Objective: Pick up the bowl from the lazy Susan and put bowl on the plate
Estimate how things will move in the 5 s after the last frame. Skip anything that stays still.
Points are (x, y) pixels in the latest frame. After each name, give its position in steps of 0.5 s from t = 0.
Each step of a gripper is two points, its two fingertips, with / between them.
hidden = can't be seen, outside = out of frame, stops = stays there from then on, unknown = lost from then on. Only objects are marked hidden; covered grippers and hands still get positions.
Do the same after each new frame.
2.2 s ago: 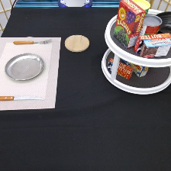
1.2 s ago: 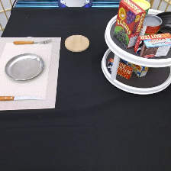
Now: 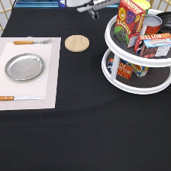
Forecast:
black bowl: (169, 24) (169, 24) (167, 22) (166, 20) (164, 19) (163, 18) (162, 18) (162, 18) (162, 18) (159, 16) (154, 15)
red raisins box: (130, 23) (130, 23) (133, 25) (136, 28) (139, 30) (141, 31) (143, 32) (143, 32) (143, 32) (148, 33) (156, 34)
green parmesan canister: (137, 16) (137, 16) (137, 18) (137, 20) (137, 21) (138, 22) (138, 23) (138, 23) (138, 23) (140, 25) (145, 27)
gripper: (98, 18)/(118, 11) (99, 28)/(117, 20) (97, 31)/(115, 24) (94, 37)/(112, 30) (92, 45)/(111, 37) (93, 40)/(113, 30) (91, 28)/(111, 19) (95, 25)/(114, 18) (101, 25)/(120, 19) (97, 33)/(116, 28) (97, 43)/(117, 39)

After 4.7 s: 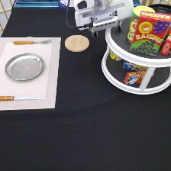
black bowl: (158, 16) (151, 15) (147, 14) (147, 14) (147, 14) (147, 14) (142, 15) (136, 18) (134, 19) stops
red raisins box: (150, 33) (160, 34) (165, 35) (165, 35) (165, 35) (165, 35) (169, 36) hidden hidden hidden hidden
green parmesan canister: (141, 26) (147, 28) (151, 30) (151, 30) (151, 30) (151, 30) (156, 30) (162, 29) (164, 29) stops
gripper: (97, 36)/(117, 31) (99, 48)/(120, 43) (102, 43)/(124, 36) (100, 30)/(122, 23) (99, 28)/(119, 21) (98, 30)/(117, 25) (98, 35)/(117, 30) (99, 45)/(119, 39) (100, 34)/(123, 26) (100, 13)/(123, 4) (99, 21)/(120, 14)

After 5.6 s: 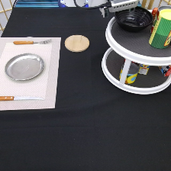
black bowl: (134, 19) (134, 19) (134, 19) (131, 20) (123, 6) (103, 1) (78, 10) (63, 26) (50, 34) (36, 36) (24, 39)
gripper: (108, 16)/(129, 11) (105, 20)/(126, 16) (111, 20)/(120, 18) (112, 20)/(113, 20) (105, 4)/(105, 4) outside (60, 8)/(60, 8) (47, 23)/(48, 23) (38, 29)/(39, 29) (27, 27)/(27, 27) (19, 28)/(19, 28)

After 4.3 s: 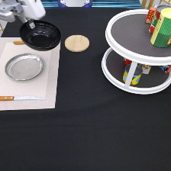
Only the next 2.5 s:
black bowl: (40, 36) (29, 38) (18, 41) (15, 48) (21, 57) (24, 59)
gripper: (31, 28)/(31, 28) (22, 27)/(22, 28) (17, 31)/(17, 31) (17, 37)/(17, 37) (25, 46)/(25, 46) (28, 49)/(28, 49)

